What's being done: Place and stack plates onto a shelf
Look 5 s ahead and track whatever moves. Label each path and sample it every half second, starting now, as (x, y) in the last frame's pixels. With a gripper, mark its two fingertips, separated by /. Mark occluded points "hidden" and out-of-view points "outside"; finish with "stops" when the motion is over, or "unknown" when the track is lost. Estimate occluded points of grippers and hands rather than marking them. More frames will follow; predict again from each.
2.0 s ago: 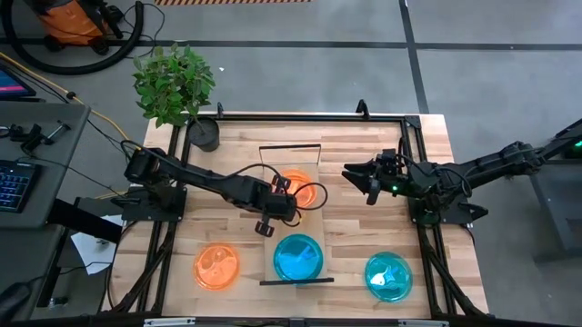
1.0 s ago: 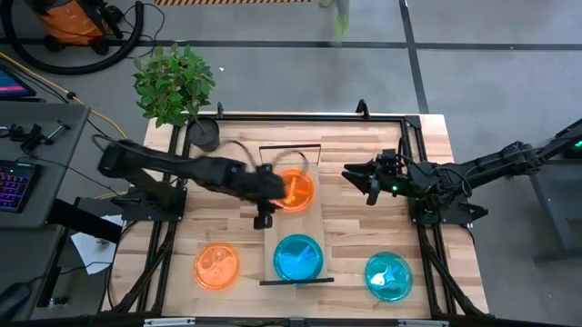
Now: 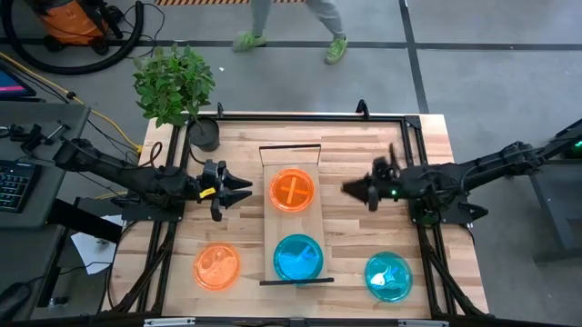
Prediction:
translucent blue plate: (388, 276) (388, 276) (388, 276) (388, 276) (362, 255) (356, 244) (355, 243) (354, 243) (351, 241) (348, 238) (352, 228)
robot's right gripper: (342, 189)/(344, 185) (379, 255)/(385, 250) (391, 255)/(398, 250) (388, 259)/(395, 253) (370, 238)/(379, 236) (369, 223)/(378, 222) (376, 234)/(383, 231) (373, 241)/(379, 240) (366, 242)/(373, 242) (367, 238)/(367, 238) (376, 222)/(376, 222)

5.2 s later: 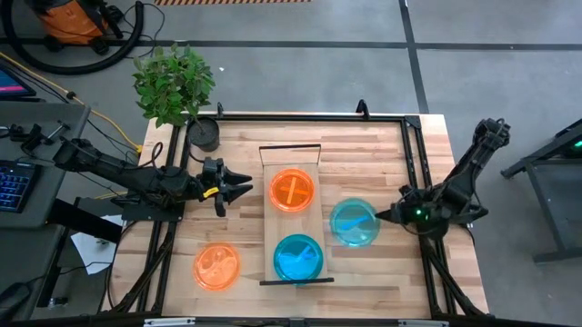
translucent blue plate: (355, 223) (324, 239) (302, 250) (299, 254) (299, 254) (299, 257) (298, 258) (298, 258) (299, 253) (299, 245) (299, 243)
translucent blue plate: (298, 258) (298, 258) (298, 258) (298, 258) (298, 258) (298, 258) (298, 258) (298, 258) (299, 253) (299, 245) (299, 243)
robot's right gripper: (376, 216)/(376, 216) (347, 224)/(347, 224) (317, 240)/(317, 240) (318, 241)/(318, 241) (318, 241)/(319, 241) (319, 249)/(323, 245) (310, 252)/(311, 251) (299, 249)/(299, 249) (302, 234)/(302, 234) (297, 223)/(297, 223) (338, 211)/(338, 211)

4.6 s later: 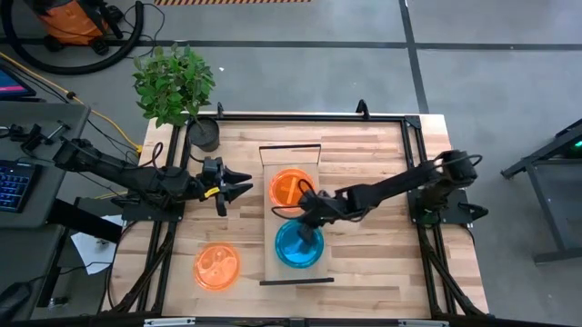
translucent orange plate: (216, 266) (216, 266) (216, 266) (216, 266) (216, 267) (218, 273) (233, 264) (275, 211) (289, 191) (289, 186) (288, 184)
robot's left gripper: (252, 177)/(253, 185) (253, 193)/(252, 201) (236, 239)/(233, 248) (237, 246)/(232, 254) (235, 248)/(230, 255) (230, 253)/(229, 254) (231, 251)/(231, 251) (255, 192)/(255, 192) (267, 191)/(267, 191) (267, 187)/(267, 187) (266, 182)/(266, 182)
robot's right gripper: (299, 221)/(299, 221) (345, 215)/(345, 215) stops

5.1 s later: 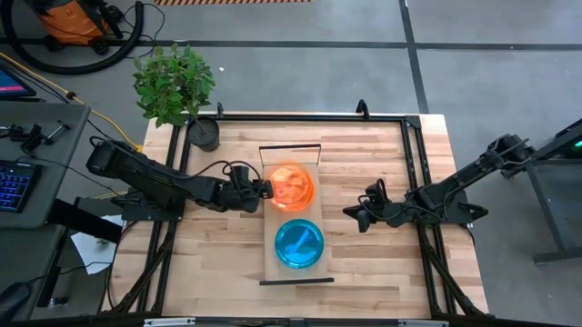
robot's left gripper: (266, 182)/(266, 182) (272, 190)/(272, 190) (271, 189)/(274, 189) (262, 186)/(269, 187) (257, 172)/(261, 177) (238, 182)/(238, 182) (219, 183)/(219, 183) (207, 180)/(207, 180) (211, 179)/(211, 179) (216, 176)/(216, 176) (224, 182)/(224, 182)

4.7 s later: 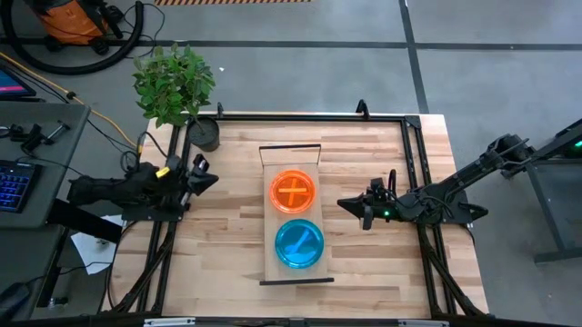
robot's left gripper: (218, 178)/(218, 178) (229, 186)/(229, 186) stops
robot's right gripper: (338, 202)/(338, 202) (338, 206)/(338, 206) (350, 200)/(350, 200) (372, 189)/(372, 189) (373, 190)/(373, 190) (367, 195)/(367, 195) stops

